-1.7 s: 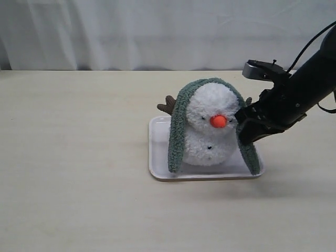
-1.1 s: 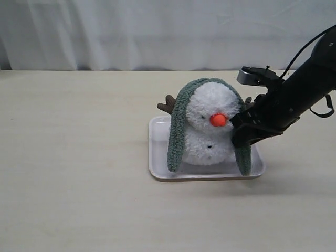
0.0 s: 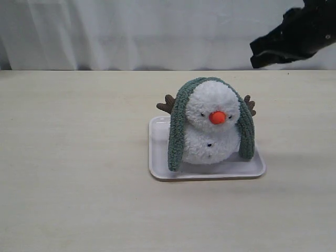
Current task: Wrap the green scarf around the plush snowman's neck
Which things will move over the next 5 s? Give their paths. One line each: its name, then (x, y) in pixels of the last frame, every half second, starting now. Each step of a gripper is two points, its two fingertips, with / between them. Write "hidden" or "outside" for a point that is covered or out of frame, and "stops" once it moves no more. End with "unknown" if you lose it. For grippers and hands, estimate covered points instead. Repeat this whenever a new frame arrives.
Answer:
green fleece scarf: (209, 120) (210, 121) (211, 123) (214, 126) (213, 126) (213, 129) (215, 137) stops
white plush snowman: (208, 122) (209, 123) (211, 124) (212, 126) (211, 125) (212, 126) (214, 129) (213, 127) stops
robot's right gripper: (250, 66)/(252, 65) (194, 74)/(195, 74) (185, 94)/(187, 94) (180, 91)/(181, 90) (181, 94)/(182, 93) (186, 103)/(187, 102) (189, 111)/(190, 110) (185, 111)/(186, 110) (174, 88)/(187, 81) (216, 56)/(231, 48) (243, 105)/(262, 99)

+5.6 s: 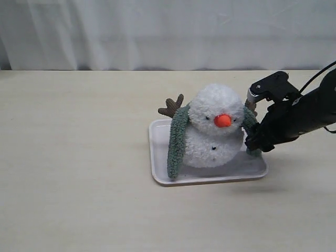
green fleece scarf: (213, 136) (207, 138) (203, 141) (205, 142) (208, 142) (212, 141) stops
robot's right gripper: (246, 145)/(267, 132) (236, 146)/(237, 145) (217, 170)/(219, 169) (219, 177)/(220, 176) (212, 165)/(230, 153) (220, 200)/(241, 190) (189, 153)/(210, 141) (164, 180)/(192, 168) (157, 179)/(185, 176) (149, 171)/(176, 171) (156, 172)/(181, 171)

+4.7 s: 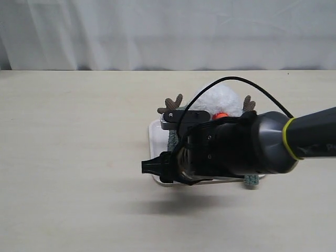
green fleece scarf: (212, 141) (212, 141) (214, 141) (225, 143) (232, 146) (234, 147) (233, 146) (233, 146) (233, 146) (233, 146) (214, 144)
white plush snowman: (210, 124) (210, 124) (211, 126) (212, 129) (217, 133) (218, 134) (217, 132) (217, 132) (217, 132) (217, 132) (205, 127)
white rectangular tray: (207, 151) (207, 151) (208, 151) (209, 153) (211, 156) (212, 156) (212, 156) (212, 156) (212, 156) (212, 156) (206, 153)
robot's right gripper: (164, 172)/(191, 171) (166, 167)/(175, 166) (171, 154)/(174, 154) (232, 175)/(235, 174) (249, 182)/(251, 181) (238, 191)/(247, 185) (247, 205)/(275, 183) (245, 176)/(278, 164) (250, 169)/(281, 163) (254, 172)/(283, 166) (226, 165)/(228, 164)

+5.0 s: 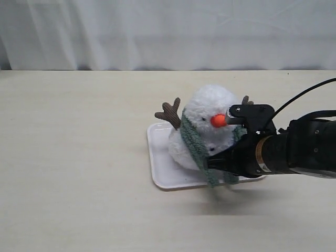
green fleece scarf: (214, 144) (205, 142) stops
white plush snowman: (205, 127) (200, 122) stops
white rectangular tray: (206, 153) (199, 148) stops
robot's right gripper: (226, 165)/(228, 164) (224, 166)/(239, 165) (259, 155)/(282, 153) outside outside outside outside outside outside outside outside

